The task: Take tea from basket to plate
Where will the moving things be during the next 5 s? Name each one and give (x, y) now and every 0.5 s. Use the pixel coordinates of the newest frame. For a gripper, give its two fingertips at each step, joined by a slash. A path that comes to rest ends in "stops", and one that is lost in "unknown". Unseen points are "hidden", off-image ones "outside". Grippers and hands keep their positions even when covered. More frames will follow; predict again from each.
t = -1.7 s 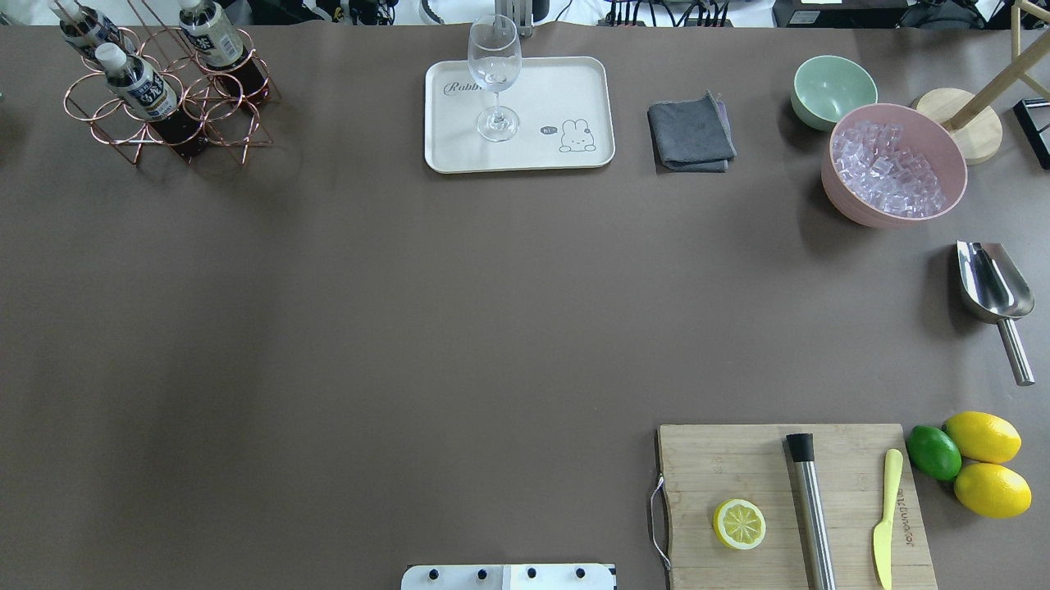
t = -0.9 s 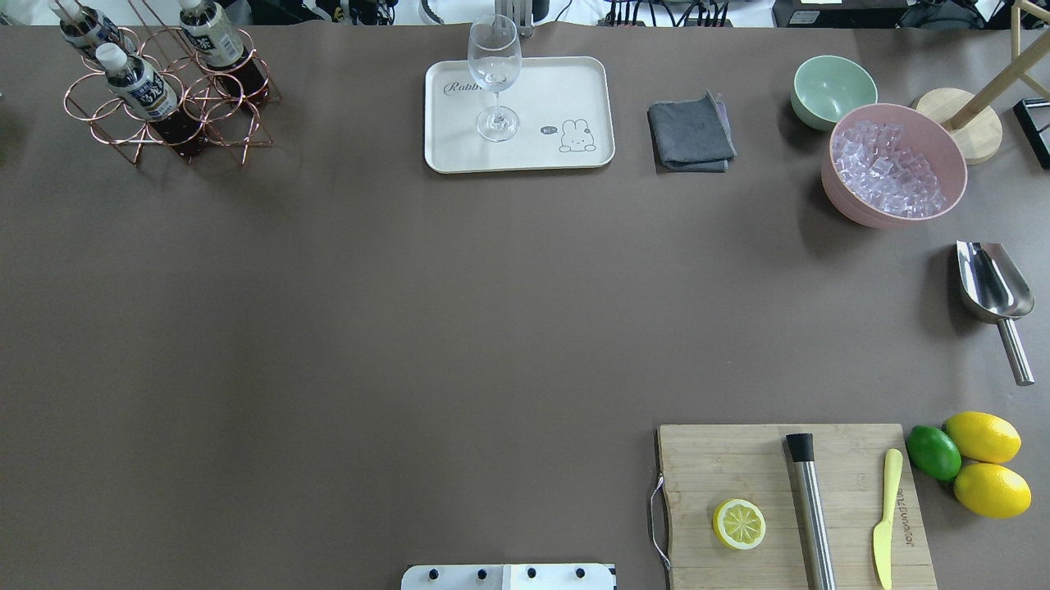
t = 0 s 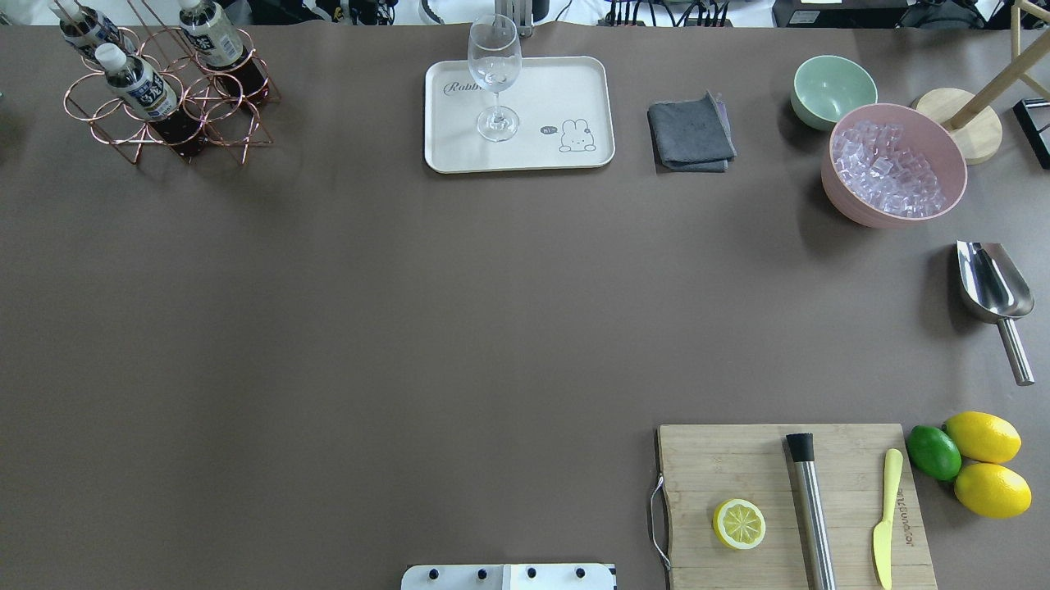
copper wire basket: (171, 95) (171, 95) (171, 95) (171, 95) (170, 94) (168, 93) (166, 91) (170, 97) (177, 110) (184, 123) (307, 179)
tea bottle with white cap: (223, 48) (223, 48) (223, 48) (223, 48) (223, 47) (222, 45) (222, 43) (228, 48) (239, 59) (250, 69) (375, 138)
tea bottle with white cap: (153, 102) (153, 102) (153, 102) (153, 102) (152, 100) (151, 97) (150, 95) (155, 104) (166, 122) (177, 140) (299, 198)
tea bottle with white cap: (103, 49) (103, 49) (103, 49) (103, 49) (102, 48) (101, 46) (99, 44) (97, 50) (94, 64) (91, 78) (231, 139)
robot's left gripper: outside outside outside outside outside outside outside outside outside outside (233, 46)/(231, 66)
robot's right gripper: outside outside outside outside outside outside outside outside outside outside (949, 133)/(1007, 156)

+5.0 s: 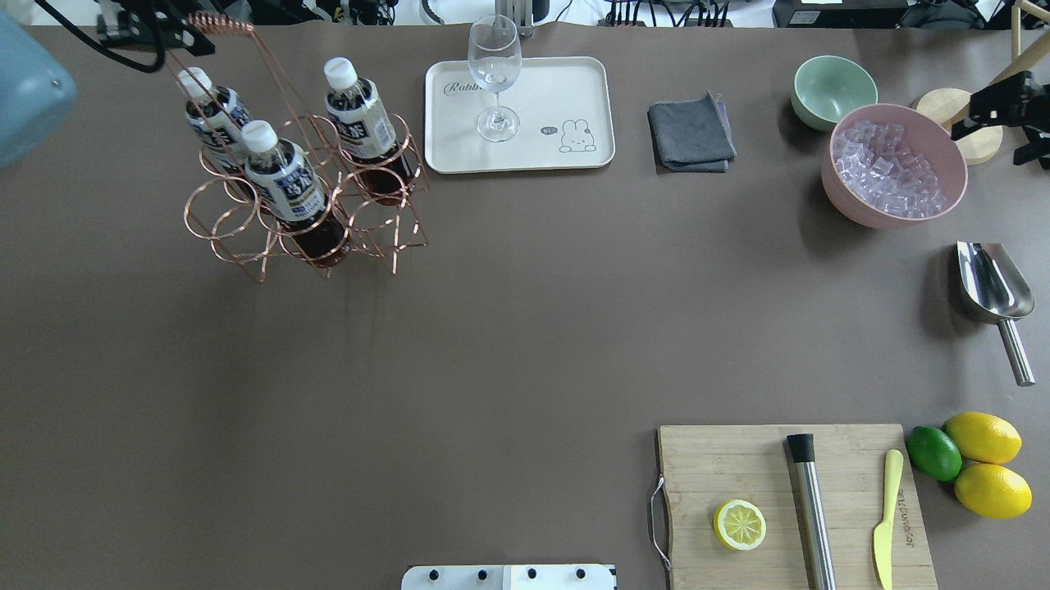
copper wire basket: (304, 175) (369, 235) (428, 293) (456, 303) (458, 327) (464, 326) (466, 329) stops
tea bottle with white cap: (371, 134) (436, 192) (495, 249) (519, 255) (522, 284) (525, 280) (527, 281) stops
tea bottle with white cap: (295, 195) (367, 253) (428, 315) (455, 326) (458, 352) (464, 349) (466, 353) (463, 362) stops
tea bottle with white cap: (226, 136) (301, 192) (359, 256) (381, 263) (384, 289) (389, 288) (390, 291) stops
robot's left gripper: (224, 40)/(223, 60) (336, 124)/(336, 144) (400, 184)/(400, 204) (432, 214)/(433, 235) (442, 230)/(443, 251) (446, 237)/(447, 258) (448, 242)/(449, 262) (451, 251)/(453, 271) stops
robot's right gripper: (957, 136)/(1016, 158) (838, 104)/(891, 142) (748, 135)/(799, 182) (696, 180)/(749, 226) (675, 202)/(729, 247) (611, 182)/(664, 229) (543, 190)/(598, 237) (526, 227)/(582, 272) (520, 234)/(577, 278) (502, 239)/(557, 280) (506, 257)/(538, 282)

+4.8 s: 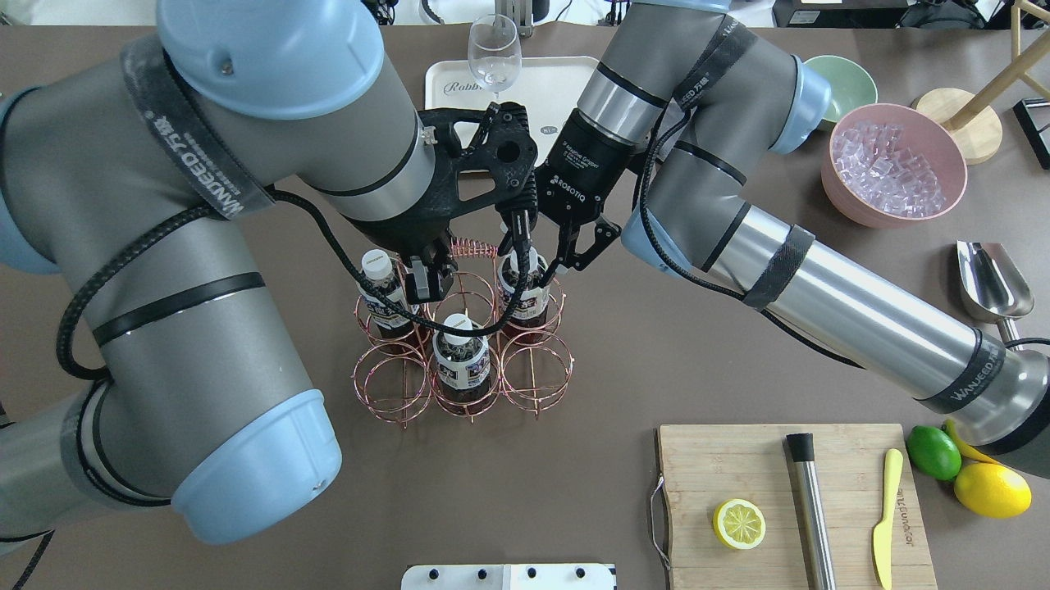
copper wire basket: (463, 336) (463, 336) (470, 334) (475, 331) (470, 330) (483, 323) (480, 310) (467, 279) (406, 223) (319, 182) (229, 140)
tea bottle with white cap: (525, 288) (527, 288) (526, 275) (519, 242) (527, 210) (558, 143) (567, 109) (560, 95) (590, 92) (623, 85) (640, 82)
tea bottle with white cap: (463, 362) (463, 362) (472, 356) (480, 349) (472, 351) (481, 345) (476, 332) (465, 302) (406, 244) (315, 201) (219, 157)
tea bottle with white cap: (387, 298) (387, 298) (389, 304) (392, 309) (390, 299) (402, 289) (399, 275) (388, 250) (328, 187) (245, 138) (154, 86)
robot's left gripper: (452, 250)/(453, 270) (451, 249)/(452, 269) (451, 249)/(453, 269) (451, 248)/(452, 268) (451, 246)/(452, 267) (452, 243)/(453, 263) (446, 225)/(447, 246) (424, 184)/(426, 205) (360, 118)/(362, 140) (258, 53)/(257, 75) (138, 1)/(134, 22)
robot's right gripper: (505, 253)/(543, 281) (511, 261)/(532, 277) (511, 242)/(531, 259) (497, 209)/(517, 227) (507, 164)/(529, 185) (546, 95)/(569, 118) (571, 74)/(593, 95) (568, 85)/(591, 100) (597, 75)/(620, 90) (640, 54)/(660, 71) (651, 36)/(669, 55)

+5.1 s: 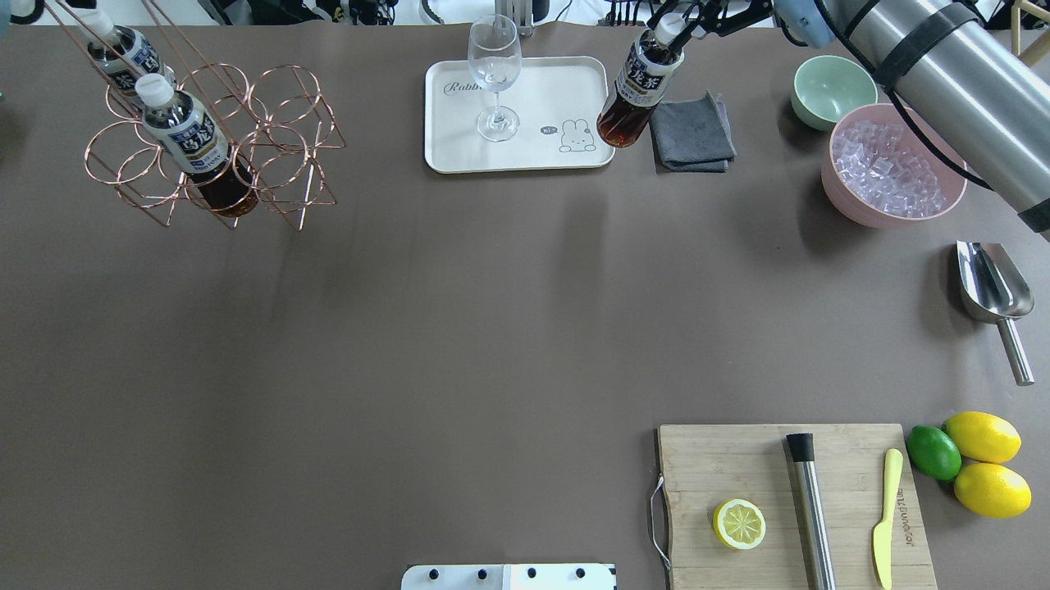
copper wire basket: (210, 131) (131, 125) (112, 114) (99, 103) (86, 92) (84, 93) (82, 95) (85, 100) (83, 112) (84, 118) (87, 120)
tea bottle with white cap: (641, 82) (638, 76) (628, 62) (618, 48) (607, 33) (609, 31) (612, 28) (603, 24) stops
tea bottle with white cap: (199, 147) (118, 137) (95, 124) (77, 111) (60, 99) (57, 99) (55, 100) (58, 107) (55, 117) (55, 125) (56, 132)
tea bottle with white cap: (135, 75) (49, 74) (32, 65) (20, 56) (9, 46) (7, 46) (7, 46) (11, 51) (14, 58) (17, 66) (21, 75)
robot's left gripper: outside/(111, 16) outside outside outside outside outside outside outside outside outside outside
robot's right gripper: (652, 32)/(670, 51) (652, 26)/(670, 46) (649, 37)/(668, 55) (619, 31)/(641, 45) (628, 23)/(650, 33) (630, 33)/(652, 37) (634, 31)/(656, 34) (626, 31)/(648, 33) stops

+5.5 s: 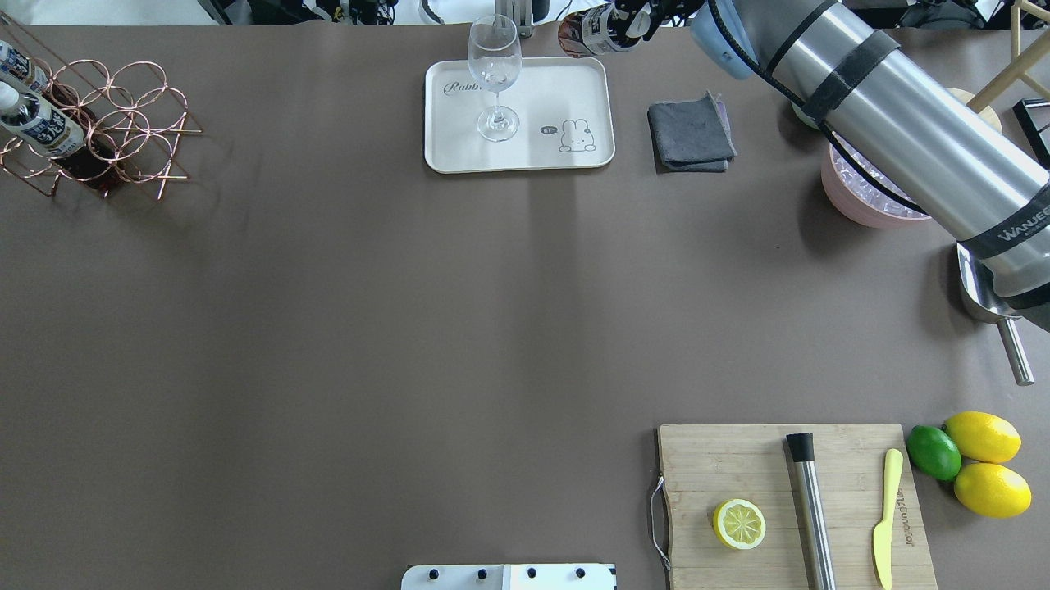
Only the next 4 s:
tea bottle with white cap: (602, 29) (602, 53) (612, 77) (608, 87) (592, 87) (586, 92) (587, 105) stops
robot's right gripper: (623, 34)/(644, 36) (609, 48)/(631, 58) (624, 58)/(644, 72) (614, 62)/(634, 76) (595, 57)/(615, 71) (590, 66)/(610, 79) (588, 69)/(612, 84) (580, 52)/(633, 84) (582, 41)/(638, 75)

